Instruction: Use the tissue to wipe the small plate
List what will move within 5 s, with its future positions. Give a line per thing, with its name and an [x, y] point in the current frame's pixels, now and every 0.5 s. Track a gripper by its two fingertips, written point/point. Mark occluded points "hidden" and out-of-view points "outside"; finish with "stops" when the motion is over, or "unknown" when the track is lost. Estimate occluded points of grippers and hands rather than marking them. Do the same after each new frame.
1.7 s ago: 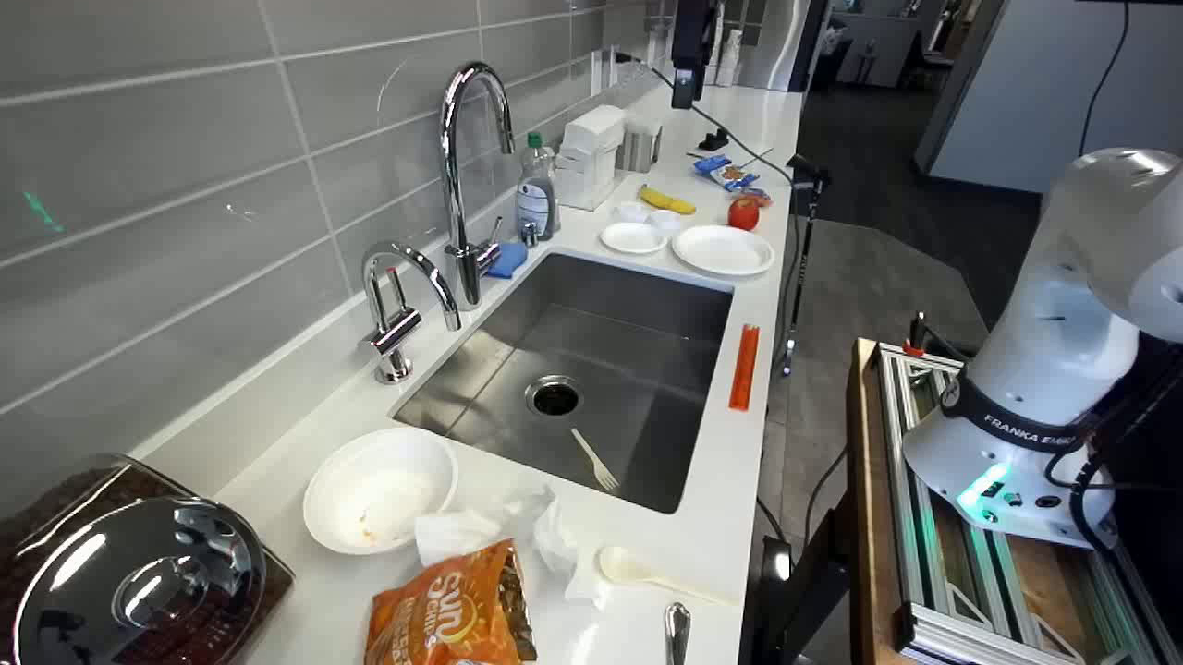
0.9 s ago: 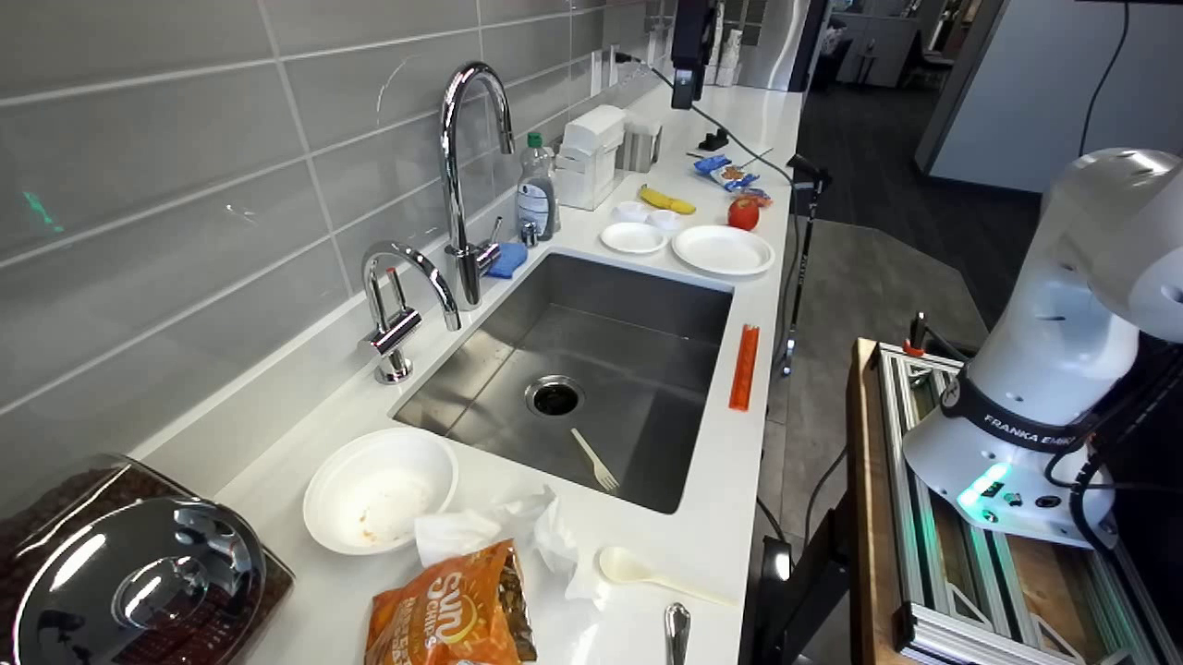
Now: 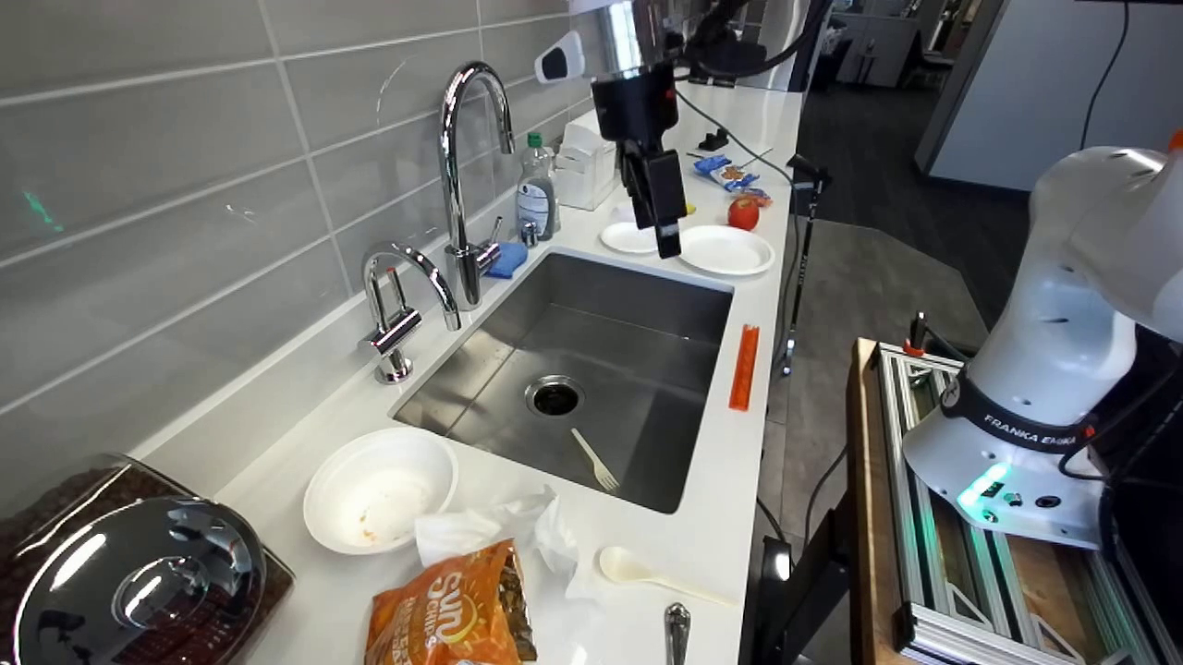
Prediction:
white tissue: [521, 543] [521, 543] [521, 543] [521, 543] [521, 543] [521, 543] [516, 546] [510, 552] [503, 550] [530, 530] [552, 494]
gripper: [647, 227]/[670, 254] [645, 249]/[674, 276] [605, 274]/[634, 308] [548, 381]/[590, 432] [528, 459]/[581, 511] [518, 478]/[570, 526] [503, 496]/[555, 541] [499, 517]/[546, 555] [510, 531]/[525, 545] [551, 515]/[553, 517] [583, 469]/[585, 470]

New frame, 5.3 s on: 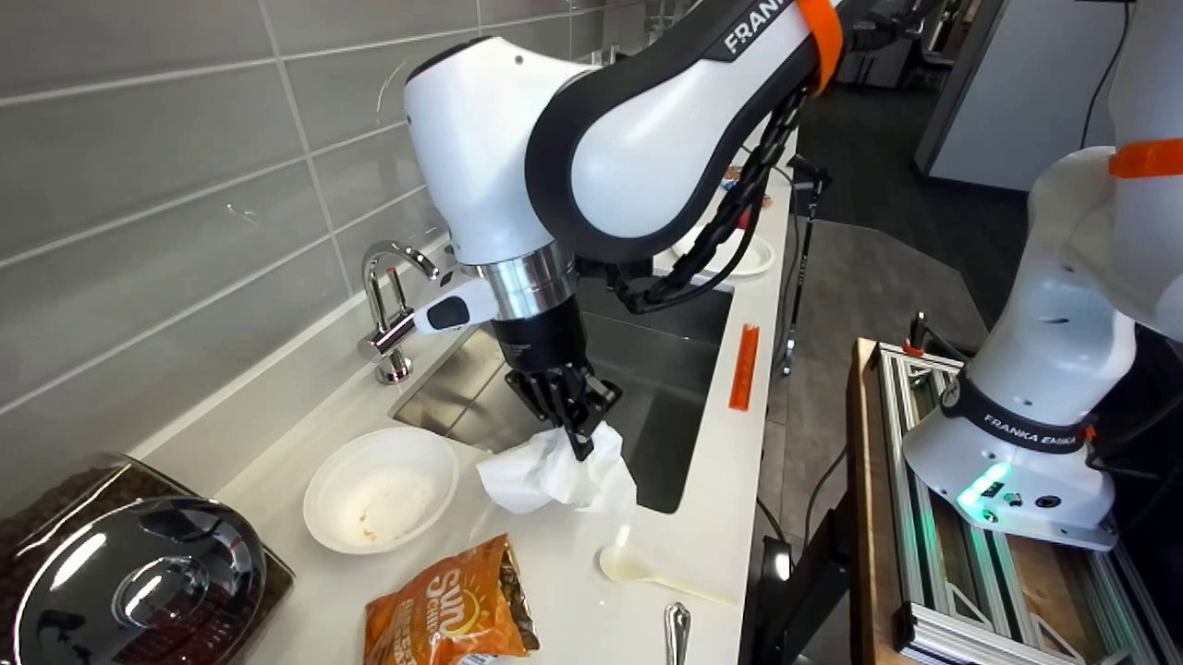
white tissue: [558, 473] [494, 474] [429, 476] [373, 478] [354, 485] [351, 482] [374, 485] [378, 498] [379, 495] [379, 484] [378, 481]
gripper: [581, 449]/[584, 450] [523, 426]/[526, 427] [459, 437]/[461, 439] [402, 458]/[404, 459] [385, 466]/[386, 468] [383, 458]/[385, 459] [409, 461]/[410, 462] [414, 481]/[416, 482] [404, 471]/[405, 473] [412, 463]/[414, 464] [407, 482]/[408, 483]

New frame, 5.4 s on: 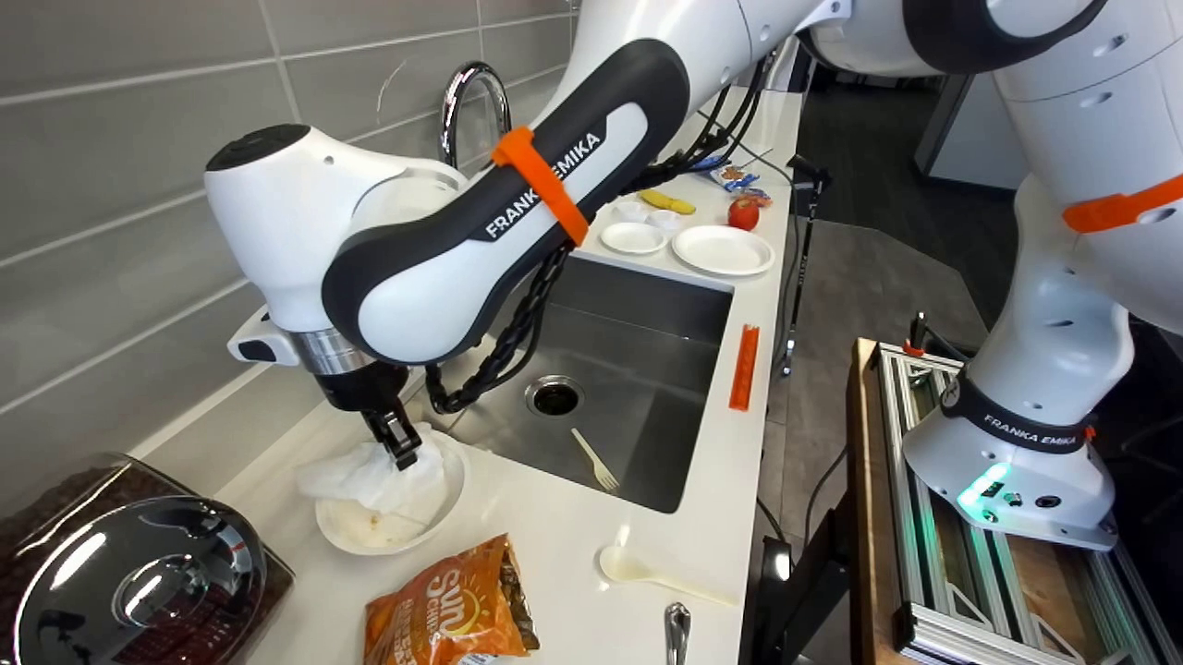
white tissue: [377, 478] [383, 485] [390, 492] [394, 498] [378, 493] [386, 505] [380, 511] [378, 492] [400, 507] [369, 524] [340, 511]
small white bowl-shaped plate: [390, 491] [394, 495] [399, 498] [403, 501] [406, 505] [407, 506] [407, 509] [401, 507] [410, 505] [399, 517] [390, 523]
gripper: [406, 458]/[407, 459] [420, 485]/[422, 486] [399, 466]/[400, 467] [429, 482]/[431, 484] [401, 479]/[402, 481] [426, 474]/[428, 475] [416, 494]/[418, 496] [402, 464]/[403, 466] [441, 486]/[442, 487] [408, 513]/[410, 515] [372, 485]/[373, 487]

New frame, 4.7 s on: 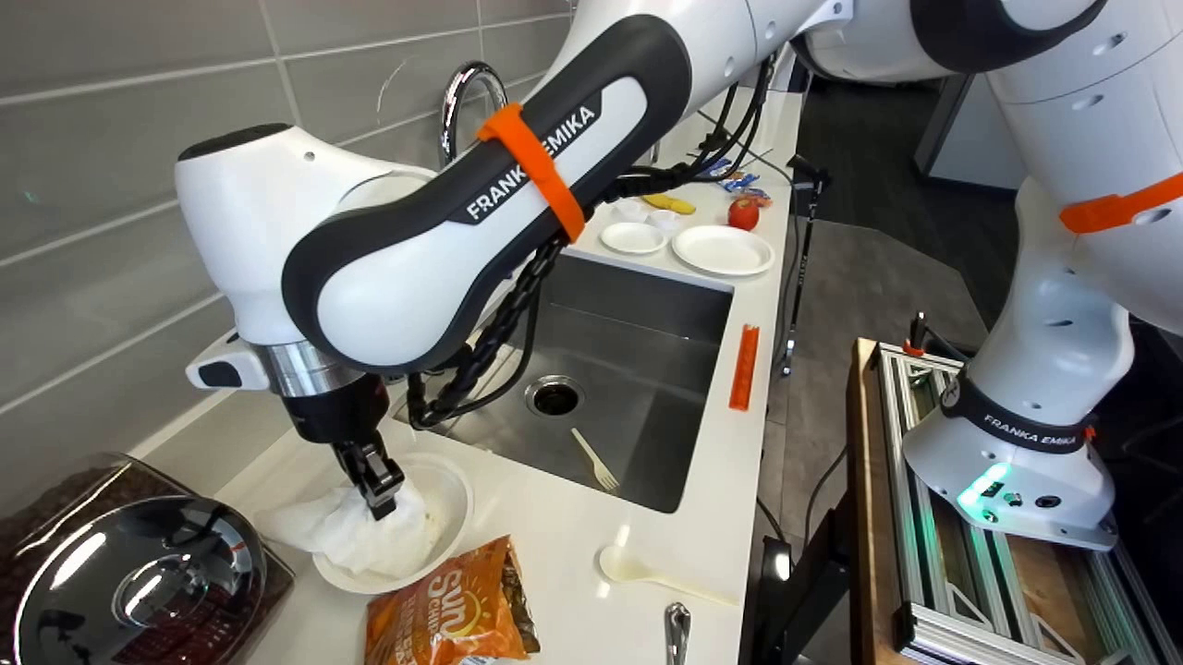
white tissue: [351, 528] [334, 502] [362, 462] [426, 410] [534, 447] [546, 480] [534, 501] [546, 516] stops
gripper: [386, 506]/[387, 507] [370, 478]/[371, 480] [375, 437]/[376, 439] [455, 394]/[456, 396] [562, 432]/[563, 435] [576, 465]/[577, 468] [556, 485]/[557, 492] [552, 473]/[561, 514] [541, 442]/[554, 503] [535, 408]/[544, 469] [537, 367]/[543, 428]

